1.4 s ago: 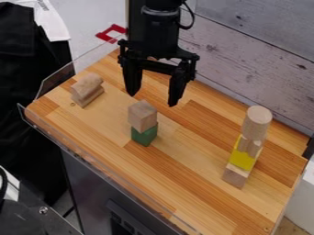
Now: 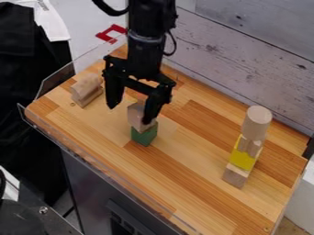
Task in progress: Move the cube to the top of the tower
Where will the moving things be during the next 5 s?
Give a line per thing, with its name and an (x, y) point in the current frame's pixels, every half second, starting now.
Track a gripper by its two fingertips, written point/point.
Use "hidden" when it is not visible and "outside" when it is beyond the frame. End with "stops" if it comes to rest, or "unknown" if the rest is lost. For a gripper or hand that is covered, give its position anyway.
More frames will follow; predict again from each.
plain wooden cube: (142, 116) (144, 113) (154, 107) (189, 68) (225, 66) (245, 75) (254, 91) (262, 103) (263, 105) (260, 105) (260, 104)
black robot gripper: (111, 108)/(146, 124) (120, 110)/(148, 123) (132, 106)/(158, 115) (165, 68)/(196, 75) (200, 64)/(233, 75) (221, 72)/(254, 85) (231, 88)/(265, 103) (240, 102)/(274, 117) (242, 103)/(274, 118) (240, 102)/(272, 116) (235, 98)/(272, 115)

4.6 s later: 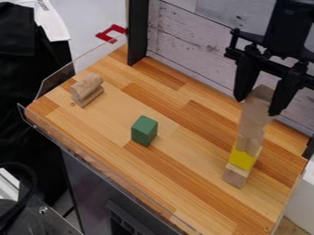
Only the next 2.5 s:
plain wooden cube: (259, 105) (260, 104) (262, 103) (263, 103) stops
black robot gripper: (238, 102)/(271, 116) (234, 97)/(272, 115) (229, 93)/(274, 114) (206, 79)/(253, 98) (171, 57)/(217, 73) (143, 40)/(187, 52)

